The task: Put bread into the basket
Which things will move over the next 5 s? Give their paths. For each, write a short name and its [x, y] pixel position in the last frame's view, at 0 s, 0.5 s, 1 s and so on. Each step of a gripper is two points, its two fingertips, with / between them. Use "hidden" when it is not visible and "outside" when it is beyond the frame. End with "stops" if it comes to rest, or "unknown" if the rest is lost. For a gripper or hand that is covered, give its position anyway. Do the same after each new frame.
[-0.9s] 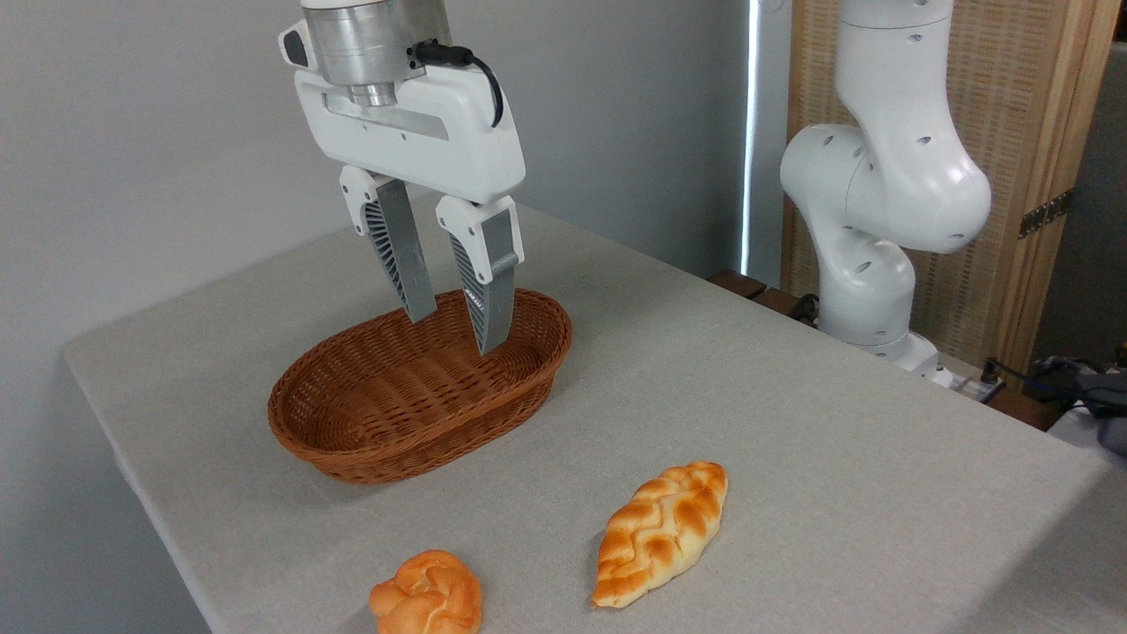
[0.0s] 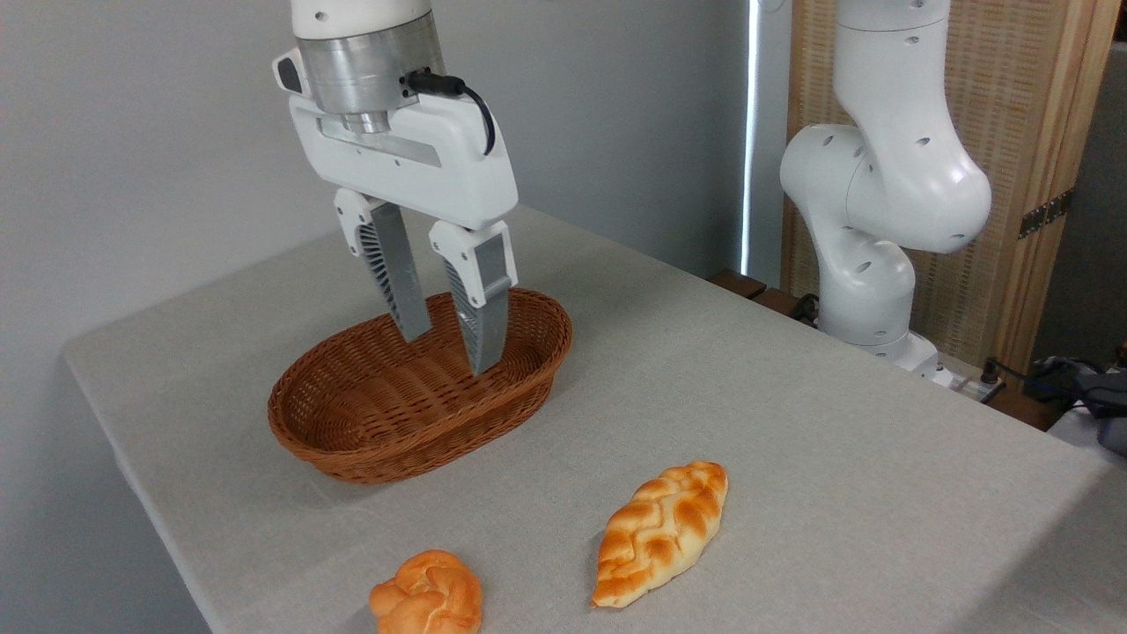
round orange bread roll: [426, 599] [426, 599] [426, 599] [426, 599] [426, 599] [425, 599] [423, 600] [423, 603] [421, 535] [394, 432] [366, 365]
robot gripper: [416, 338]/[482, 373] [407, 416]/[481, 456] [417, 495]/[490, 539] [415, 542]/[490, 585] [407, 564]/[483, 608] [394, 563]/[470, 608] [387, 582]/[464, 625] [400, 594]/[448, 619] [400, 515]/[440, 538] [376, 411]/[410, 431] [352, 343]/[382, 363]

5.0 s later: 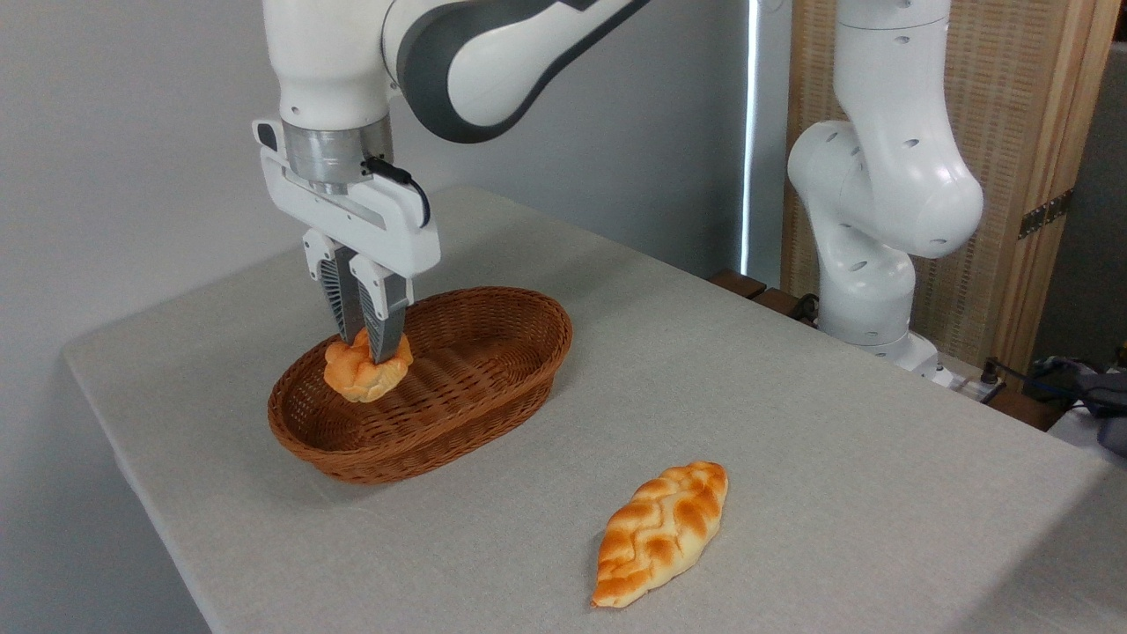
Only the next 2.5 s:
round orange bread roll: [366, 365] [359, 398] stops
robot gripper: [352, 343]/[382, 363] [345, 352]/[391, 379] [356, 347]/[402, 375] [391, 322]/[452, 349] [409, 309]/[478, 336] [403, 312]/[472, 340]

